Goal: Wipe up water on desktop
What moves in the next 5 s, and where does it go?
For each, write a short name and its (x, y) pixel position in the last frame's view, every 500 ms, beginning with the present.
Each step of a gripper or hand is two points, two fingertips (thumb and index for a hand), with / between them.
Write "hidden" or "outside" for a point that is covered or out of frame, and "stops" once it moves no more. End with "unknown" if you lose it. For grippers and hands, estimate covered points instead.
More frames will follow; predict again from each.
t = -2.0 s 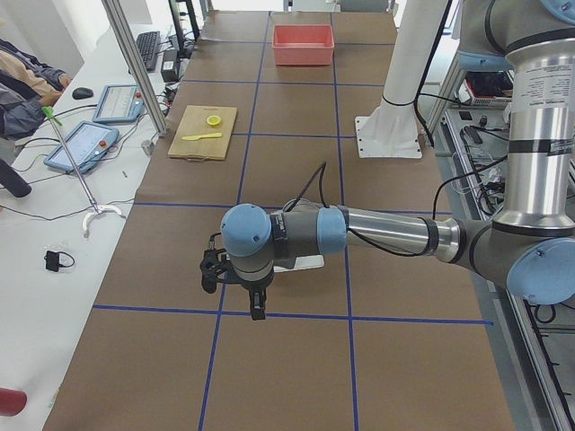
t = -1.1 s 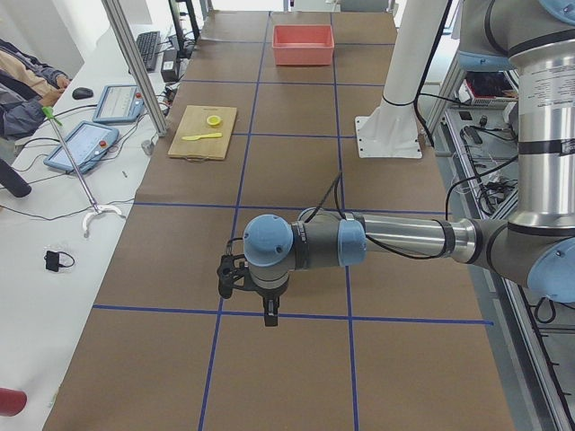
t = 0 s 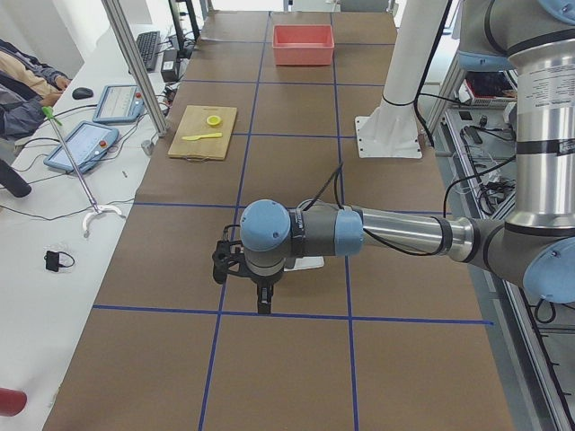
dark grey cloth: (279, 250) (279, 250) (279, 250) (279, 250) (279, 250) (279, 250) (272, 217) (263, 179) (263, 151) (269, 131) (274, 112)
robot's left gripper: (264, 304)/(266, 269) (268, 274)/(265, 243) (272, 253)/(267, 226) (277, 250)/(271, 228) (278, 249)/(274, 234) (277, 245)/(275, 237) (278, 231)/(278, 231) (265, 180)/(265, 180) (260, 122)/(260, 122) (268, 102)/(268, 101) (272, 95)/(272, 95)
robot's right gripper: (291, 4)/outside (290, 7)/(291, 0) (289, 14)/(289, 7) (288, 16)/(288, 10) (288, 18)/(288, 12) (288, 18)/(288, 12) (287, 18)/(287, 12) (280, 24)/(279, 19) (281, 48)/(278, 42) (288, 76)/(282, 67) (302, 90)/(292, 81)

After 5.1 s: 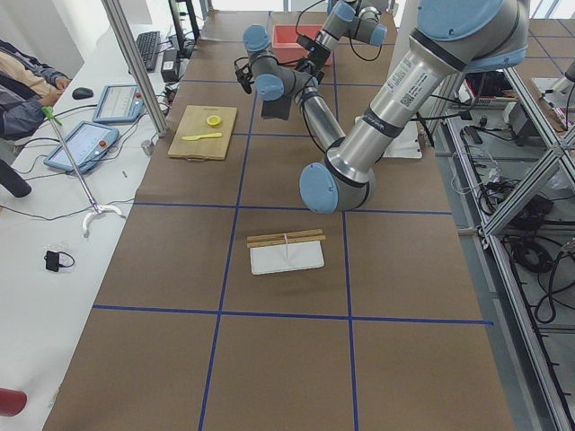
dark grey cloth: (276, 106) (281, 102) (286, 99) (291, 97) (296, 98) (302, 99) (307, 100) (312, 102) (312, 111) (312, 117) (311, 100)
robot's left gripper: (274, 93)/(274, 93) (280, 86)/(280, 85) (286, 83)/(286, 83) (288, 84)/(288, 84) (287, 87)/(287, 87) (267, 101)/(257, 87) (243, 118)/(229, 98) (240, 127)/(226, 107) (230, 145)/(216, 124) (216, 160)/(204, 137) (209, 183)/(198, 159)
robot's right gripper: (304, 93)/(293, 84) (305, 99)/(294, 89) (303, 100)/(293, 89) (301, 99)/(293, 92) (298, 98)/(297, 97) (305, 98)/(304, 97) (319, 105)/(319, 105) (318, 98)/(317, 98) (315, 96)/(315, 96) (316, 119)/(317, 119) (314, 96)/(315, 96)

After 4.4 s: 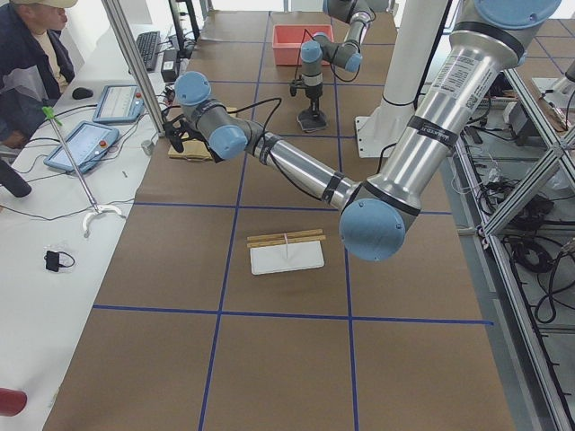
dark grey cloth: (312, 119) (311, 103) (310, 89) (309, 82) (308, 76) (306, 56) (302, 18) (305, 31) (307, 38) (308, 41) (309, 45)
human hand on the left: (20, 138)/(13, 147) (12, 140)/(7, 149) (6, 142)/(3, 151) outside outside outside outside outside outside outside outside
robot's left gripper: (217, 159)/(205, 137) (210, 179)/(199, 155) (201, 197)/(190, 172) (195, 248)/(195, 220) (200, 275)/(207, 246) (202, 277)/(208, 248) (203, 278)/(210, 249) (203, 277)/(210, 248) (205, 277)/(211, 247) (229, 260)/(230, 230) (249, 277)/(251, 247)
robot's right gripper: (317, 118)/(317, 118) (315, 101)/(315, 100) (316, 90)/(316, 89) (323, 117)/(323, 117) (317, 96)/(318, 96) (307, 54)/(307, 54) (306, 16)/(306, 16) (309, 16)/(309, 15) (306, 18)/(306, 12) (295, 17)/(294, 10) (287, 19)/(287, 11)

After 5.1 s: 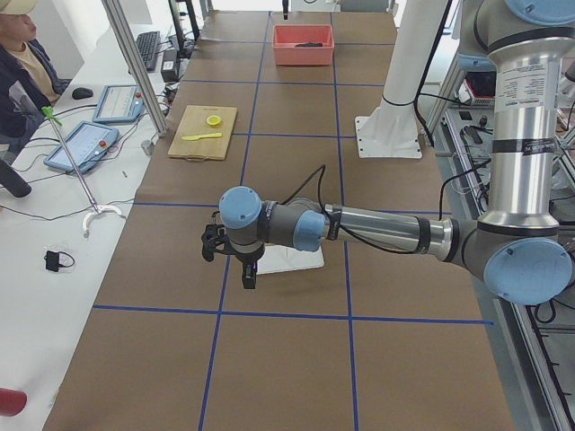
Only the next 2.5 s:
robot's left gripper: (252, 282)/(255, 252) (249, 288)/(255, 258) (248, 291)/(255, 261) (245, 294)/(253, 264) (245, 293)/(253, 264) (245, 288)/(253, 258)

